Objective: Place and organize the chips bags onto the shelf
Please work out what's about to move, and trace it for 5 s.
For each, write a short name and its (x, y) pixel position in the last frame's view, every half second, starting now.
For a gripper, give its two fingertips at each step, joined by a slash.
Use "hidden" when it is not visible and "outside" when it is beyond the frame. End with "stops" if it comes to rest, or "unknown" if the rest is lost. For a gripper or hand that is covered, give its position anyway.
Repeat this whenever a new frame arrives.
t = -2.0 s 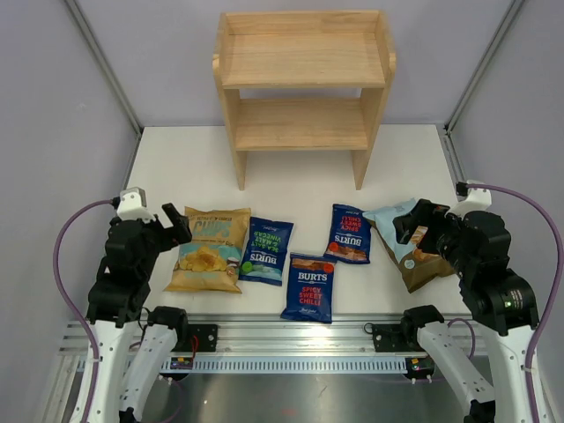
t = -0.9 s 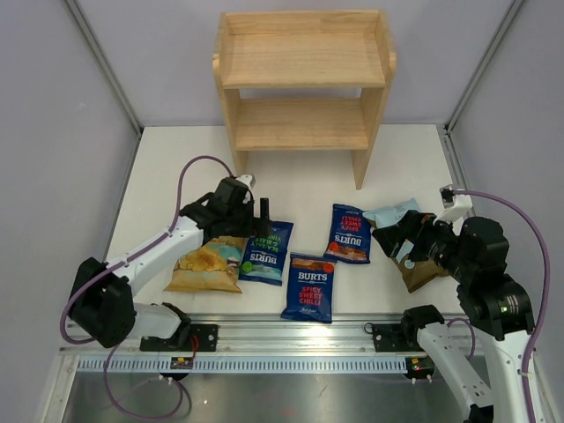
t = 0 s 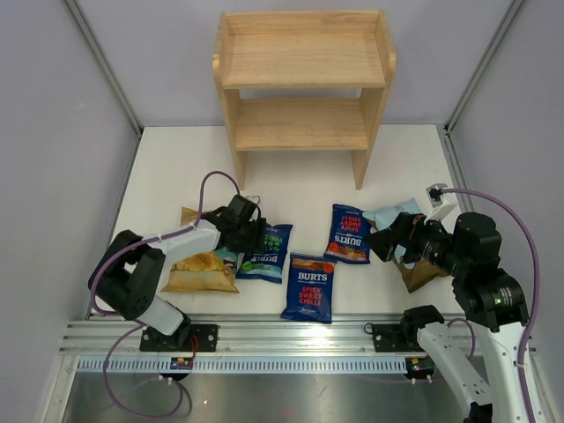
blue Burts sea salt and vinegar chips bag: (264, 252) (266, 248) (264, 224) (268, 212) (276, 217) (291, 216) (278, 236) (270, 239) (261, 235) (271, 206) (299, 102)
robot's left gripper: (248, 250)/(264, 251) (259, 248)/(260, 248) (256, 227)/(256, 227) (261, 217)/(261, 217) (271, 224)/(271, 224) (260, 226)/(268, 218) (273, 226)/(267, 245) (257, 236)/(256, 239) (245, 229)/(244, 232) (203, 220)/(202, 228) (187, 214)/(209, 212)
robot's right gripper: (365, 237)/(389, 234) (358, 238)/(380, 235) (324, 243)/(337, 246) (273, 255)/(290, 246) (276, 227)/(284, 223) (294, 226)/(298, 224) (285, 244)/(287, 240) (282, 252)/(287, 242) (276, 245)/(278, 241) (292, 219)/(294, 217) (317, 105)/(319, 107)

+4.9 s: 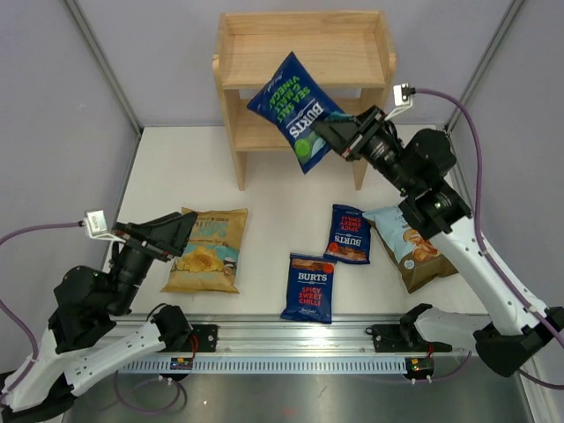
blue Burts sea salt and vinegar chips bag: (299, 112) (299, 62) (270, 47) (258, 47) (254, 47) stops
robot's left gripper: (180, 212)/(195, 211) (183, 213)/(216, 219) (183, 221)/(217, 229) (180, 223)/(213, 231) (180, 224)/(213, 232) (181, 224)/(214, 232) (184, 224)/(217, 233) (184, 225)/(217, 233) (187, 224)/(220, 233) (217, 228)/(248, 237) (258, 257)/(285, 262)
robot's right gripper: (314, 124)/(316, 125) (308, 68)/(310, 72) (269, 56)/(272, 60) (257, 55)/(260, 59) (249, 51)/(259, 61) (246, 54)/(268, 63) (267, 54)/(287, 61) (266, 59)/(278, 62) (264, 56)/(286, 60) (301, 60)/(340, 62) (346, 163)/(377, 158)

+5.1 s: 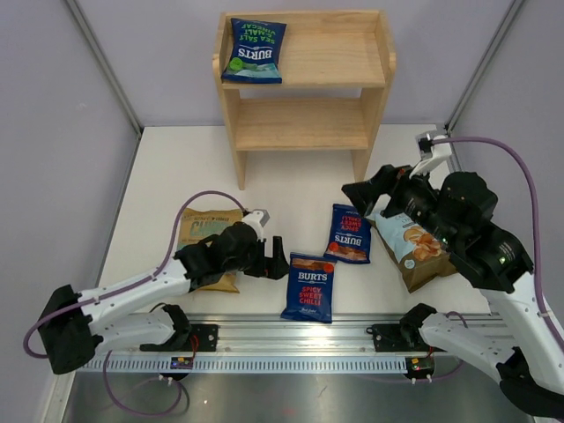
blue Burts spicy sweet chilli chips bag: (310, 288) (310, 288) (315, 290) (304, 283) (277, 259) (274, 235) (281, 218) (282, 215) (287, 219) (293, 224) (291, 214)
robot's left gripper: (263, 264)/(289, 269) (279, 285)/(303, 290) (294, 289)/(309, 292) (290, 282)/(290, 282) (271, 256)/(271, 256) (261, 228)/(261, 228) (271, 215)/(271, 215) (272, 214)/(272, 214) (286, 221)/(286, 221) (267, 221)/(284, 229) (248, 228)/(263, 227)
robot's right gripper: (344, 185)/(373, 179) (340, 241)/(362, 234) (342, 244)/(363, 237) (343, 248)/(363, 241) (328, 254)/(346, 251) (316, 248)/(320, 265) (304, 223)/(302, 240) (310, 217)/(305, 232) (303, 221)/(302, 228) (307, 217)/(306, 218) (302, 210)/(302, 210)

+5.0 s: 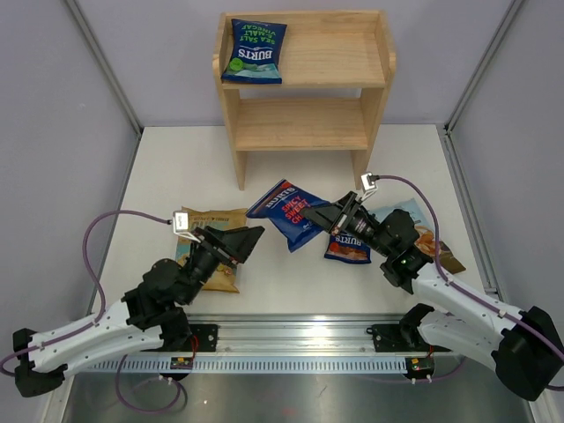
blue Burts spicy sweet chilli chips bag: (291, 213) (283, 216) (287, 222) (287, 221) (286, 216) (292, 215) (299, 204) (312, 131) (327, 47) (337, 35) (316, 51)
robot's left gripper: (248, 227)/(261, 226) (261, 227)/(260, 219) (256, 218)/(250, 213) (261, 212)/(262, 210) (261, 203)/(261, 203) (268, 202)/(269, 202) (243, 194)/(249, 194) (196, 208)/(217, 204) (175, 224)/(202, 226) (173, 231)/(200, 235) (169, 233)/(196, 236)
robot's right gripper: (301, 210)/(301, 211) (295, 215)/(295, 214) (298, 223)/(298, 222) (298, 228)/(298, 227) (304, 231)/(302, 227) (303, 227)/(302, 227) (305, 219)/(306, 219) (309, 125)/(310, 126) (329, 42)/(329, 44) (333, 28)/(334, 30) (312, 43)/(314, 48)

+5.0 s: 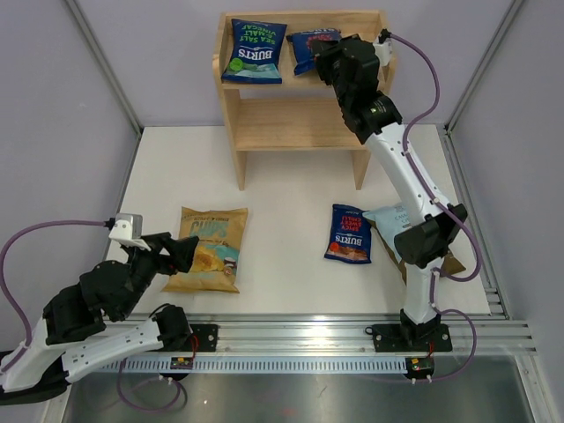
robot's left gripper: (170, 233)/(196, 236) (168, 234)/(194, 236) (167, 234)/(192, 236) (165, 234)/(191, 235) (163, 235)/(188, 235) (161, 235)/(186, 235) (160, 235)/(189, 235) (233, 229)/(264, 236) (301, 223)/(329, 228) (320, 227)/(344, 228) (332, 231)/(345, 231)
robot's right gripper: (313, 42)/(314, 47) (313, 45)/(320, 59) (316, 62)/(321, 73) (315, 72)/(317, 74) (312, 70)/(312, 72) (308, 68)/(311, 75) (319, 73)/(327, 89) (369, 125)/(391, 142) (382, 211)/(410, 212) (384, 234)/(411, 231) (375, 241)/(400, 236)

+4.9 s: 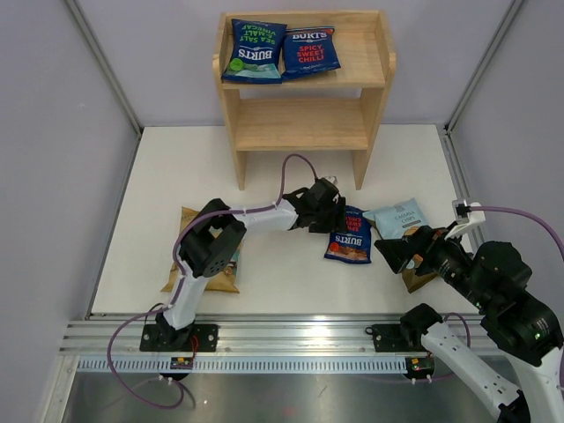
blue Burts spicy sweet chilli chips bag: (349, 234) (345, 231) (311, 225) (301, 210) (293, 200) (294, 201) (303, 202) (314, 144) (330, 89) (346, 34) (357, 38)
robot's left gripper: (328, 230)/(346, 230) (332, 233)/(332, 233) (300, 223)/(300, 223) (282, 209)/(282, 209) (281, 206)/(281, 206) (276, 209)/(277, 209) (245, 219)/(256, 211) (229, 232)/(248, 222) (221, 233)/(246, 226) (212, 239)/(238, 233) (209, 239)/(235, 234)
robot's right gripper: (376, 241)/(402, 236) (372, 241)/(396, 237) (345, 246)/(360, 251) (317, 229)/(324, 240) (304, 215)/(307, 219) (303, 214)/(304, 215) (308, 203)/(308, 203) (321, 137)/(321, 137) (346, 33)/(346, 33) (349, 27)/(349, 28) (358, 35)/(359, 37)

